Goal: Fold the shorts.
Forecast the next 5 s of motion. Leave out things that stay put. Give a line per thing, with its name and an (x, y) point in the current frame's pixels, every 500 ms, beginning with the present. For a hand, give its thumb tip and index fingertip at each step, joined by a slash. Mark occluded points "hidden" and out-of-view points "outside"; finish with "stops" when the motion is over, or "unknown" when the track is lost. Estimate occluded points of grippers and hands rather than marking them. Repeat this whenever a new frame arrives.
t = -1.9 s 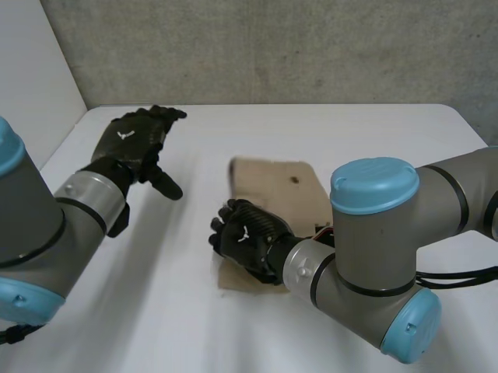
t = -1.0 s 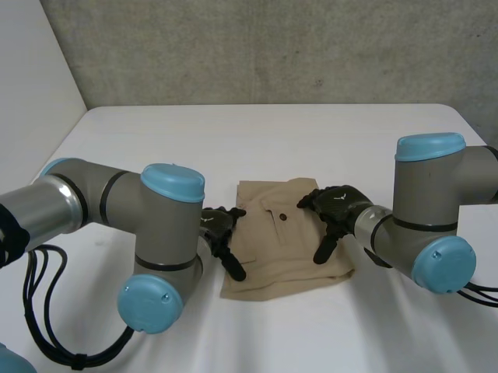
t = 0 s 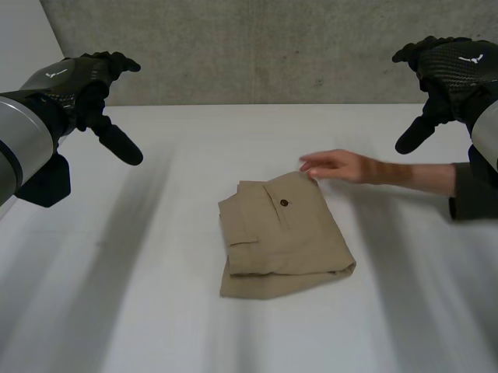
khaki shorts: (283, 239) (286, 182) (283, 155) (270, 173) (257, 192) (254, 191) (256, 179) (258, 187) (250, 249) (233, 245) (222, 237)
left black-gloved robot hand: (138, 161)/(139, 68) (138, 153)/(136, 57) (144, 159)/(141, 68) (160, 187)/(156, 111) (177, 214)/(172, 153) (186, 226)/(182, 176) (187, 200)/(185, 163) (180, 153)/(182, 126) (185, 155)/(189, 136) (182, 143)/(182, 92) (172, 177)/(174, 100)
right black-gloved robot hand: (399, 150)/(394, 59) (397, 148)/(390, 55) (379, 162)/(371, 77) (338, 202)/(328, 140) (296, 242)/(285, 202) (299, 191)/(291, 167) (308, 140)/(302, 124) (323, 117)/(319, 100) (335, 138)/(332, 122) (333, 172)/(315, 126) (332, 203)/(306, 146)
human hand: (308, 173)/(300, 168) (286, 153)/(278, 153) (272, 141)/(265, 145) outside outside outside outside outside outside outside outside

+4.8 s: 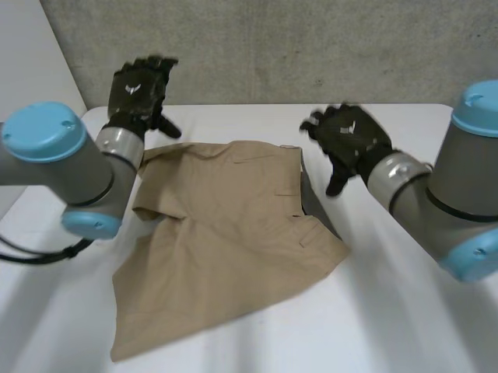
khaki shorts: (222, 237) (222, 237) (222, 237) (222, 236) (225, 227) (224, 224) (240, 227) (260, 231) (270, 222) (266, 212) (265, 207)
left black-gloved robot hand: (179, 135)/(177, 61) (162, 239)/(169, 160) (146, 344)/(162, 259) (146, 353)/(159, 300) (143, 284)/(148, 265) (141, 261)/(144, 247) (144, 250)/(150, 236) (150, 238)/(157, 224) (171, 186)/(177, 172) (187, 163)/(194, 146) (191, 160)/(197, 143)
right black-gloved robot hand: (331, 194)/(302, 127) (333, 217)/(311, 174) (335, 240)/(321, 221) (335, 237)/(328, 227) (333, 244)/(311, 217) (334, 265)/(302, 230) (355, 258)/(329, 232) (381, 243)/(365, 229) (385, 199)/(377, 191) (368, 175)/(362, 155) (356, 184)/(352, 164)

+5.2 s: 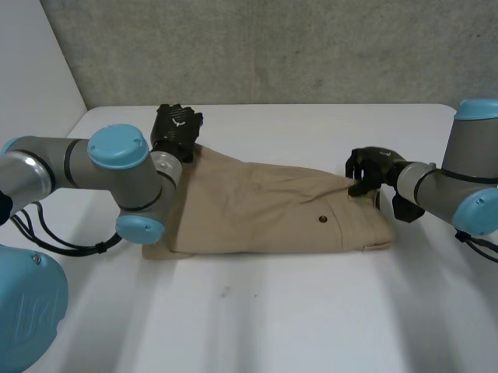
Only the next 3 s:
khaki shorts: (265, 205) (277, 197) (274, 204) (277, 205) (296, 210) (307, 221) (276, 233)
left black-gloved robot hand: (191, 159)/(196, 142) (198, 160)/(205, 142) (190, 160)/(202, 92) (191, 234)/(198, 162) (189, 235)/(197, 161) (186, 214)/(192, 135) (189, 172)/(193, 91)
right black-gloved robot hand: (351, 192)/(349, 176) (360, 181)/(353, 165) (373, 163)/(366, 99) (377, 237)/(369, 201) (396, 211)/(390, 195) (343, 192)/(322, 162) (275, 212)/(237, 142)

